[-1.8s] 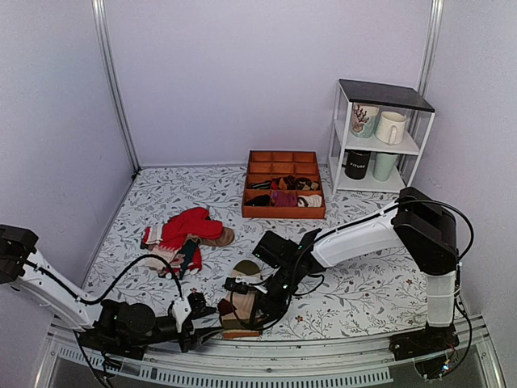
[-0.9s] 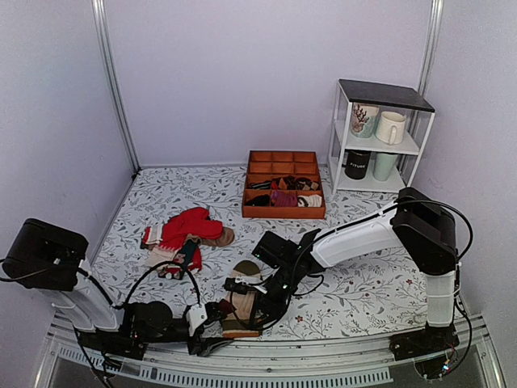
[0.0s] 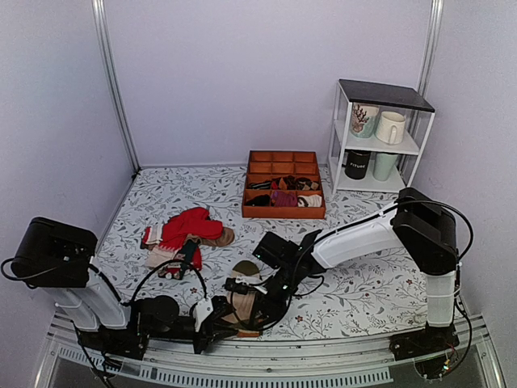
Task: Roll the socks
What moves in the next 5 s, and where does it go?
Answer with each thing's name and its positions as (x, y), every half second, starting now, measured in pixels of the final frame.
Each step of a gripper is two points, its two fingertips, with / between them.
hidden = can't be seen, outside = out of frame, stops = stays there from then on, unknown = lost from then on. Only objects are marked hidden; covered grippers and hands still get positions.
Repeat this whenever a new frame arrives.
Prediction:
robot's left gripper: (236, 329)/(236, 330) (236, 330)/(236, 331) (235, 333)/(235, 333) (232, 331)/(234, 334) (229, 303)/(241, 331) (228, 314)/(237, 337) (222, 310)/(234, 341) (225, 321)/(229, 333) (222, 315)/(230, 335) (220, 312)/(228, 333) (226, 324)/(226, 325)
robot's right gripper: (251, 328)/(252, 322) (256, 333)/(252, 310) (253, 340)/(248, 316) (247, 334)/(245, 325) (245, 332)/(245, 325) stops

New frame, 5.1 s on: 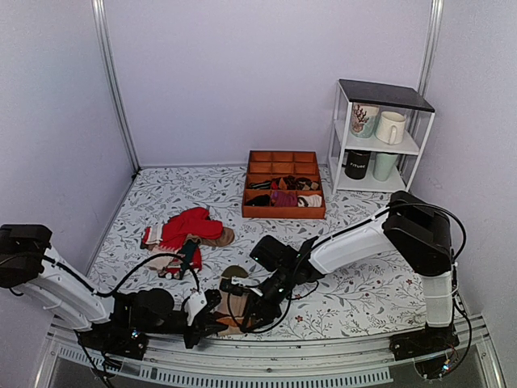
beige sock pair with olive toe: (233, 301) (235, 300) (234, 300) (233, 300) (236, 301) (236, 302) (236, 302) (237, 302) (238, 302) (241, 303) (245, 304)
robot's left gripper: (226, 323)/(226, 324) (223, 323)/(224, 323) (222, 323)/(223, 324) (222, 323)/(223, 324) (217, 311)/(227, 324) (228, 307)/(234, 328) (231, 314)/(236, 332) (228, 316)/(233, 335) (233, 324)/(234, 326) (240, 325)/(240, 326) (241, 328)/(242, 329)
robot's right gripper: (245, 331)/(245, 325) (265, 328)/(265, 305) (241, 330)/(237, 302) (237, 329)/(235, 312) (240, 326)/(239, 318) (242, 325)/(242, 319) (243, 325)/(244, 320) (243, 325)/(244, 320) (244, 325)/(245, 320) (262, 323)/(265, 303) (251, 333)/(248, 306)

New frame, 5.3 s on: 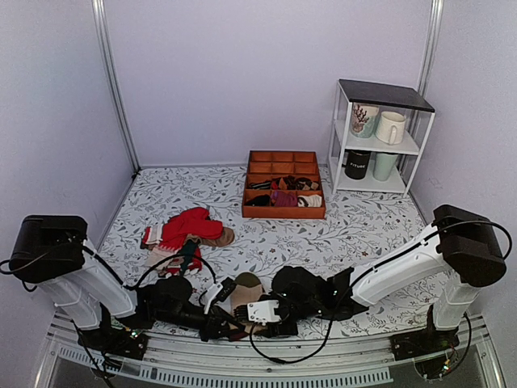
beige sock pair with olive toe: (247, 305) (246, 305) (246, 305) (246, 305) (248, 305) (247, 306) (248, 308) (247, 308) (246, 308) (251, 309) (260, 312)
robot's left gripper: (241, 328)/(242, 330) (236, 312)/(247, 331) (230, 303)/(239, 337) (238, 315)/(241, 331) (242, 320)/(244, 328) (241, 324)/(244, 330) (241, 325)/(244, 332) (239, 310)/(244, 330) (238, 312)/(242, 331) (243, 316)/(246, 328) (259, 320)/(260, 326)
robot's right gripper: (255, 333)/(253, 312) (252, 327)/(252, 320) (254, 327)/(255, 321) (253, 329)/(253, 323) (255, 328)/(257, 317) (258, 328)/(258, 301) (255, 328)/(254, 317) (255, 329)/(255, 321) (254, 328)/(255, 322) (255, 329)/(255, 323) (271, 326)/(273, 310)

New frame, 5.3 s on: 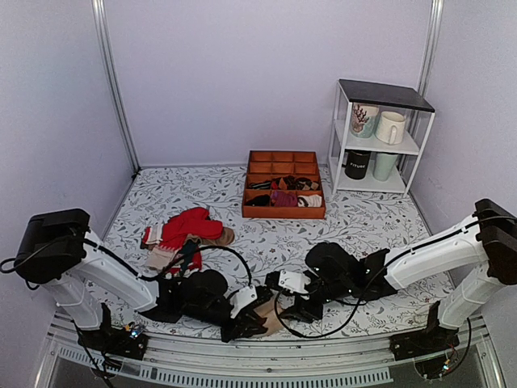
beige sock pair with olive toe: (264, 313) (270, 316) (269, 317) (265, 317) (261, 317) (261, 317) (261, 317) (263, 317) (273, 315) (281, 314) (281, 314)
robot's left gripper: (262, 325)/(263, 330) (265, 323)/(266, 328) (262, 322)/(265, 329) (234, 284)/(246, 315) (229, 297)/(236, 326) (247, 297)/(251, 328) (250, 310)/(252, 337) (258, 317)/(258, 331) (263, 324)/(264, 326) (271, 320)/(272, 322) (271, 320)/(272, 321)
robot's right gripper: (279, 318)/(282, 296) (269, 330)/(265, 305) (271, 329)/(270, 319) (268, 327)/(268, 321) (266, 325)/(266, 320) (266, 325)/(267, 320) (266, 324)/(267, 320) (267, 324)/(267, 320) (269, 327)/(271, 318) (286, 314)/(290, 295) (285, 330)/(288, 308)

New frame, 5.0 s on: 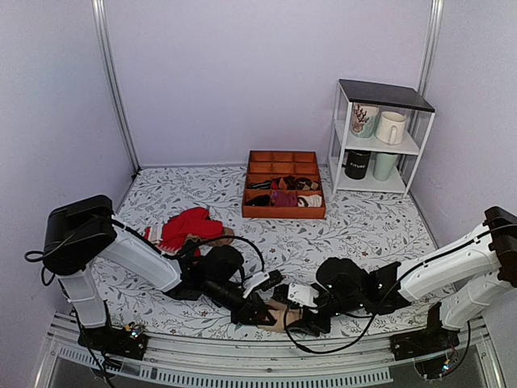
beige sock pair with olive toe: (281, 314) (277, 314) (271, 313) (270, 313) (270, 313) (270, 313) (273, 314) (277, 314) (279, 317) stops
robot's left gripper: (271, 320)/(272, 321) (271, 319)/(271, 321) (246, 286)/(252, 315) (247, 293)/(249, 327) (258, 301)/(257, 334) (266, 308)/(266, 334) (269, 313)/(270, 327) (270, 318)/(272, 328) stops
robot's right gripper: (285, 330)/(288, 308) (283, 326)/(284, 318) (278, 324)/(279, 318) (276, 323)/(277, 318) (277, 323)/(278, 318) (277, 323)/(278, 318) (276, 323)/(277, 318) (281, 324)/(284, 312) (294, 318)/(295, 294) (285, 335)/(285, 313) (279, 330)/(280, 324)

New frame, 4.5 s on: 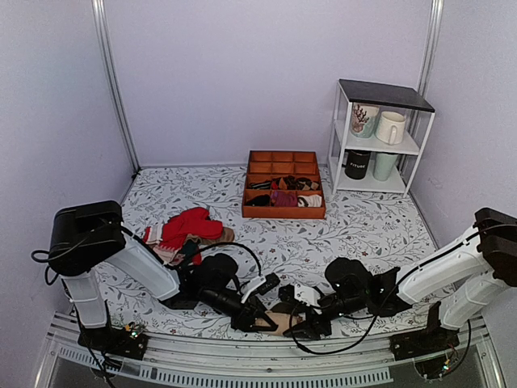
beige sock pair with olive toe: (279, 319) (275, 320) (271, 320) (267, 320) (274, 320) (282, 319) stops
robot's left gripper: (272, 323)/(274, 329) (271, 321)/(273, 329) (252, 299)/(254, 313) (255, 313)/(256, 329) (264, 320)/(264, 323) (274, 319)/(274, 321) stops
robot's right gripper: (284, 335)/(284, 314) (279, 331)/(279, 324) (275, 327)/(276, 322) (273, 325)/(273, 321) (276, 325)/(277, 322) (282, 305)/(286, 291) (281, 331)/(283, 310) (282, 330)/(285, 310) (283, 329)/(289, 310) (291, 327)/(301, 307) (290, 328)/(293, 321)

